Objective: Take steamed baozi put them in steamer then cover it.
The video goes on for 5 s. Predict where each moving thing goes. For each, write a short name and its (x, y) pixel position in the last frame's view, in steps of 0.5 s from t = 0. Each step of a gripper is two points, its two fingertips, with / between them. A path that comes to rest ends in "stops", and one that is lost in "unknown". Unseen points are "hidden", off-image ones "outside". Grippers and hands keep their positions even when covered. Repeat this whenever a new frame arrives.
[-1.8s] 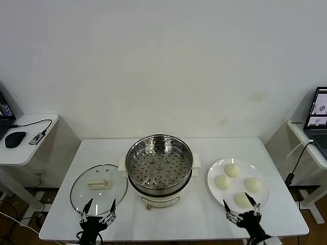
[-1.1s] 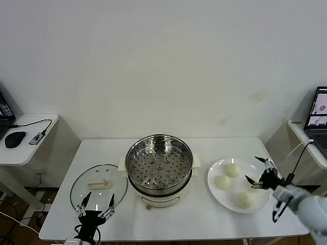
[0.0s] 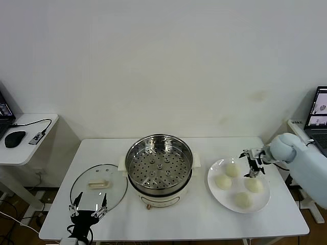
white baozi: (232, 170) (232, 170) (232, 170) (233, 168) (232, 158) (214, 138) (180, 133) (161, 143) (158, 148) (156, 151) (156, 151)
robot's left gripper: (83, 191)/(106, 193) (80, 190)/(104, 192) (80, 189)/(104, 191) (81, 189)/(105, 191) (84, 189)/(108, 190) (85, 188)/(109, 189) (86, 186)/(109, 188) (85, 185)/(109, 186) (85, 184)/(109, 185) (86, 181)/(110, 183) (87, 177)/(111, 179)
robot's right gripper: (238, 160)/(242, 177) (233, 162)/(238, 178) (233, 164)/(237, 177) (234, 165)/(237, 176) (236, 148)/(239, 160) (203, 123)/(208, 136) (165, 132)/(174, 142) (156, 141)/(167, 147) (151, 147)/(165, 152) (155, 135)/(171, 144) (201, 131)/(212, 148)

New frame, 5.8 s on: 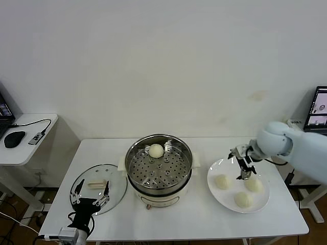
white baozi: (223, 182) (223, 182) (223, 182) (221, 178) (212, 161) (204, 143) (180, 146) (153, 155) (140, 164) stops
robot's left gripper: (85, 179)/(109, 181) (83, 180)/(107, 182) (83, 181)/(107, 183) (84, 182)/(108, 184) (84, 180)/(108, 182) (85, 177)/(109, 179) (82, 177)/(106, 179) (82, 176)/(106, 178) (82, 176)/(106, 178) (85, 173)/(109, 176) (87, 172)/(111, 175)
robot's right gripper: (232, 163)/(238, 182) (227, 170)/(233, 188) (222, 174)/(227, 191) (223, 176)/(226, 188) (224, 162)/(227, 174) (200, 133)/(203, 147) (166, 139)/(168, 152) (149, 151)/(150, 164) (141, 157)/(142, 170) (149, 148)/(151, 166) (204, 146)/(210, 165)

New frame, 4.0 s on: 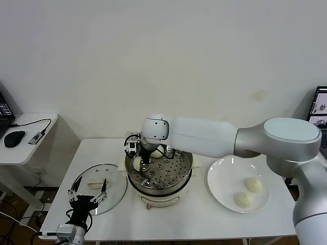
white baozi: (243, 200) (243, 200) (243, 200) (243, 200) (243, 200) (243, 200) (243, 199) (241, 186) (237, 165) (204, 147) (168, 155)
robot's right gripper: (141, 157)/(142, 170) (149, 148)/(151, 166) (204, 146)/(210, 165) (241, 172)/(248, 192) (248, 188)/(256, 209) (245, 191)/(252, 210) (242, 192)/(247, 207) (244, 189)/(247, 201) (236, 158)/(239, 170) (198, 136)/(202, 148) (163, 153)/(171, 164)

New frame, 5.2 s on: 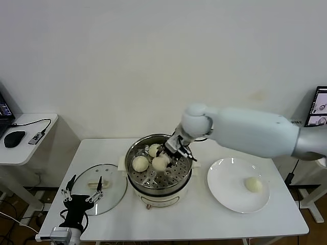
white baozi: (160, 163) (157, 171) (156, 175) stops
white baozi: (253, 184) (253, 184) (253, 184) (253, 184) (253, 184) (253, 184) (253, 184) (253, 182) (250, 175) (228, 151) (190, 141)
robot's right gripper: (157, 160)/(166, 169) (152, 171)/(164, 178) (153, 161)/(171, 171) (188, 142)/(200, 159) (233, 153)/(239, 173) (253, 168)/(257, 187) (257, 175)/(260, 193) (254, 177)/(256, 191) (253, 171)/(255, 183) (225, 140)/(227, 154) (187, 136)/(187, 149)

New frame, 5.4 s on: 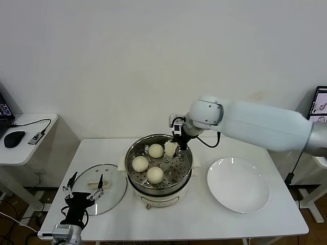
white baozi: (171, 149) (171, 154) (170, 160) stops
robot's left gripper: (78, 172)/(103, 174) (77, 172)/(102, 174) (76, 171)/(102, 173) (75, 171)/(100, 173) (75, 173)/(100, 176) (65, 178)/(89, 185) (80, 180)/(88, 192) (94, 174)/(96, 186) (96, 166)/(97, 177) (97, 166)/(98, 176) (93, 170)/(94, 172)
robot's right gripper: (175, 144)/(175, 157) (172, 153)/(172, 166) (173, 146)/(173, 164) (175, 133)/(170, 152) (190, 117)/(175, 133) (250, 136)/(228, 143) (296, 167)/(270, 167) (314, 182)/(286, 179) (315, 188)/(287, 184) (309, 189)/(282, 186) (303, 189)/(277, 187)

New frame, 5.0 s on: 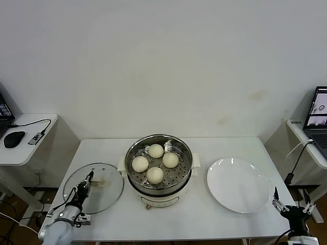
glass lid with cream handle: (93, 188) (77, 180) (72, 163) (109, 159) (141, 159) (156, 160) (159, 160) stops
robot's left gripper: (93, 170)/(94, 172) (74, 161)/(75, 162) (64, 141)/(65, 143) (102, 136)/(103, 138) (137, 135)/(137, 137) (154, 136)/(154, 137) (157, 137)/(158, 139) (157, 139)/(158, 140) stops
robot's right gripper: (303, 189)/(277, 187) (296, 186)/(270, 185) (289, 185)/(264, 185) (280, 187)/(255, 188) (275, 188)/(251, 189) (274, 189)/(250, 191) (272, 190)/(249, 192) (272, 191)/(248, 192) (271, 191)/(248, 192) stops

